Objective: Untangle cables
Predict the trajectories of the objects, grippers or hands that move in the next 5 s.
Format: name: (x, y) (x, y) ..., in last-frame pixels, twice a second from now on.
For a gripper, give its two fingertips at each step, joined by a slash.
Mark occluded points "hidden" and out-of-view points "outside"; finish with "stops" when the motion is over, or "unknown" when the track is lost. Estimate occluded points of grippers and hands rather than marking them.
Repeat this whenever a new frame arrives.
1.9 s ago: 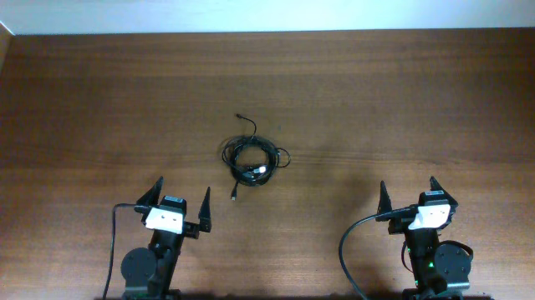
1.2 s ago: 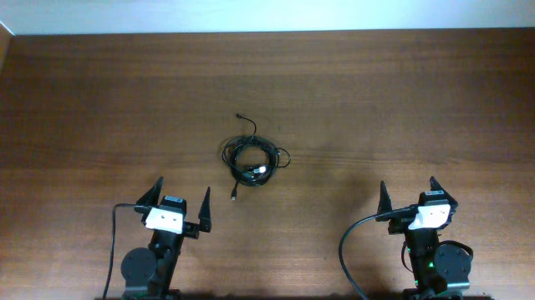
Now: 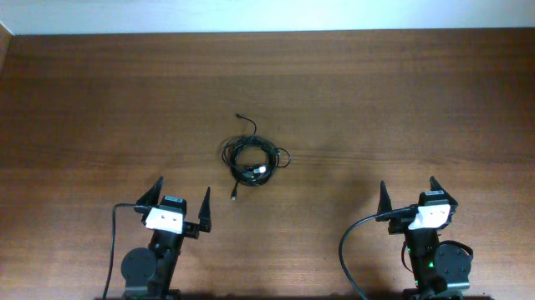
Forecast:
robot's left gripper: (163, 179)/(207, 188) (163, 179)/(207, 188) (163, 179)/(207, 188) (163, 180)/(207, 189) (158, 194)/(204, 205) (157, 175)/(204, 182) (200, 164)/(200, 164) (201, 164)/(201, 164) (199, 164)/(202, 164) (190, 158)/(202, 158) (208, 161)/(237, 161)

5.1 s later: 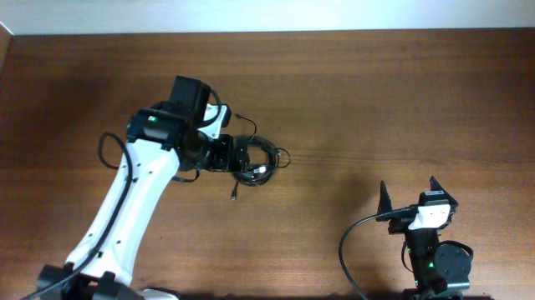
tangled black cables: (253, 160) (253, 160) (253, 160) (253, 160) (253, 160) (253, 160) (253, 160) (254, 161) (256, 164) (258, 169) (258, 170)
robot's left gripper: (208, 161)/(248, 162) (224, 158)/(235, 156) (233, 162)/(234, 162) (226, 162)/(246, 158) (239, 161)/(239, 161) (232, 152)/(244, 150) (221, 163)/(237, 162) (223, 162)/(237, 160) (229, 160)/(232, 160) (237, 160)/(239, 160) (236, 159)/(243, 158)
robot's right gripper: (384, 182)/(429, 178) (384, 182)/(429, 178) (384, 182)/(429, 178) (384, 182)/(429, 178) (384, 182)/(429, 178) (384, 182)/(429, 178) (358, 194)/(397, 177) (381, 177)/(423, 166) (355, 153)/(366, 154) (297, 170)/(314, 170) (275, 168)/(294, 168)

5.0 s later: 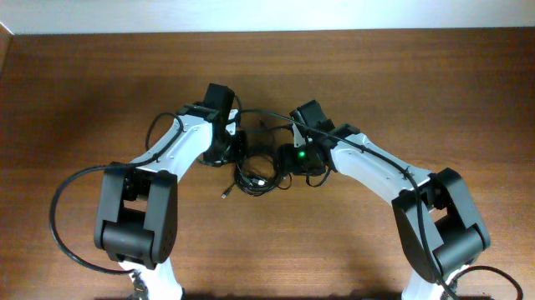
tangled black cables: (258, 170) (258, 170) (256, 170) (253, 171) (262, 174) (291, 181) (294, 187) (297, 188) (294, 171) stops
robot's left gripper: (236, 159)/(243, 158) (238, 159)/(242, 159) (249, 151)/(249, 151) (214, 147)/(214, 147) (208, 157)/(225, 154) (252, 171)/(271, 171) (265, 175)/(282, 178) (280, 170)/(280, 170) (277, 153)/(277, 153) (282, 161)/(282, 161) (279, 160)/(279, 160)
robot's right gripper: (275, 168)/(294, 168) (274, 165)/(282, 165) (279, 165)/(279, 165) (275, 165)/(275, 165) (277, 171)/(279, 171) (308, 172)/(310, 172) (336, 167)/(357, 174) (329, 181)/(348, 185) (323, 158)/(333, 163) (312, 173)/(322, 175) (331, 170)/(336, 172)

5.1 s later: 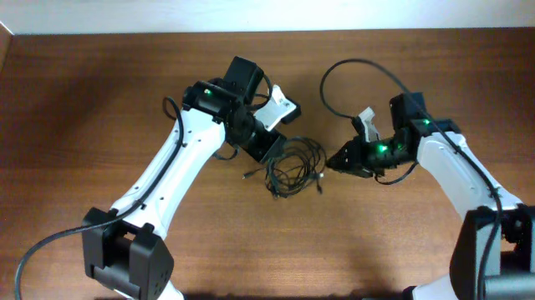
tangled black cables: (293, 167) (296, 169) (293, 169) (296, 158) (310, 163) (313, 196) (315, 205) (319, 203) (310, 197) (298, 189) (289, 183)
robot's left gripper: (281, 152)/(281, 152) (287, 157)/(287, 157) (290, 158)/(290, 158) (267, 155)/(267, 155) (264, 162)/(264, 162) (267, 159)/(290, 166) (289, 170)/(316, 186) (288, 169)/(312, 184) (298, 170)/(314, 178) (293, 179)/(293, 179) (245, 161)/(245, 161)
robot's right gripper: (327, 165)/(331, 167) (308, 156)/(313, 160) (295, 148)/(297, 149) (313, 127)/(313, 127) (380, 137)/(381, 137) (359, 176)/(359, 176) (348, 176)/(348, 176) (353, 167)/(362, 171) (345, 195)/(352, 199) (325, 198)/(333, 202) (308, 181)/(319, 187)

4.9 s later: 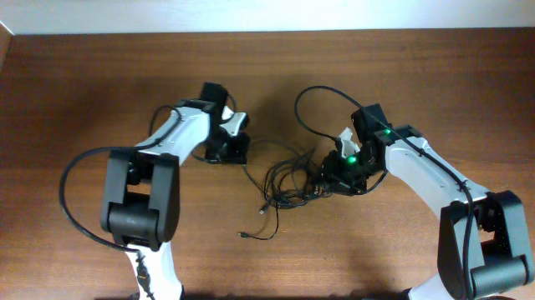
tangled black cables: (289, 183) (289, 183) (289, 183) (282, 183) (280, 198) (278, 209) (285, 198) (289, 198) (293, 198) stops
robot's left gripper: (247, 162)/(247, 162) (265, 166)/(266, 166) (271, 168)/(276, 169) (272, 168)/(275, 168) (261, 167)/(263, 167) (260, 167)/(263, 167) (276, 160)/(277, 161) (285, 163)/(291, 165) (293, 168)/(305, 178) (304, 168)/(313, 178) (311, 170)/(316, 174)
robot's right gripper: (311, 183)/(323, 189) (307, 191)/(314, 200) (311, 192)/(320, 201) (294, 189)/(294, 189) (318, 232)/(318, 232) (309, 240)/(311, 240) (314, 218)/(314, 218) (310, 185)/(310, 185) (319, 188)/(319, 188) (323, 187)/(323, 187) (323, 186)/(323, 186)

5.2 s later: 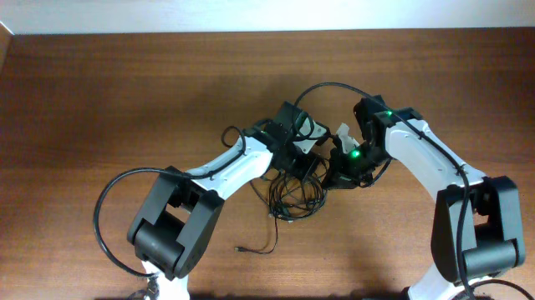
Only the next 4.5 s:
tangled black cables: (295, 196) (286, 193) (277, 191) (273, 190) (273, 190) (273, 190) (280, 174) (290, 149) (284, 149) (269, 148)
robot's left gripper: (316, 169)/(316, 169) (282, 153)/(282, 153) (238, 148)/(252, 146) (207, 152)/(235, 140) (196, 158)/(226, 142) (196, 158)/(226, 142) (227, 144)/(246, 139) (250, 133)/(256, 142) (281, 151)/(281, 151) (244, 148)/(244, 148)
robot's right gripper: (323, 187)/(323, 187) (303, 197)/(304, 197) (334, 178)/(334, 178) (313, 163)/(327, 164) (252, 195)/(262, 189) (251, 185)/(259, 180) (274, 140)/(274, 140) (294, 124)/(294, 124) (299, 134)/(299, 134) (365, 111)/(365, 111)

